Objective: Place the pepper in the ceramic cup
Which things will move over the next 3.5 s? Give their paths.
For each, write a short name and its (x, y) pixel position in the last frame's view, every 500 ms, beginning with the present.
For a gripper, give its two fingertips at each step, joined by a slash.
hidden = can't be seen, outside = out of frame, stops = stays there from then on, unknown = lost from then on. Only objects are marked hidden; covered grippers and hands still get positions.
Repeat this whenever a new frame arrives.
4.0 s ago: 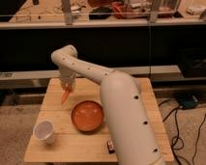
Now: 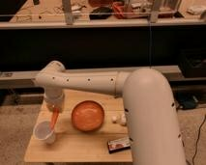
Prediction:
orange-red pepper: (55, 118) (53, 121) (52, 120) (47, 120) (42, 120) (38, 120) (39, 124) (39, 128)
robot's right gripper: (56, 114)/(54, 113) (55, 117)/(52, 117) (53, 117)/(52, 116) (45, 113)/(43, 113) (36, 114)/(31, 113) (47, 115)/(34, 115) (51, 119)/(31, 118) (42, 123)/(37, 123)

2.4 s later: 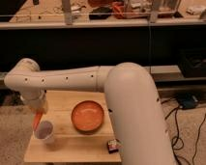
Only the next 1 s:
orange-red pepper: (38, 120) (39, 123) (39, 128)
robot's right gripper: (44, 115)/(34, 115) (51, 118)/(31, 117) (44, 122)/(35, 122)

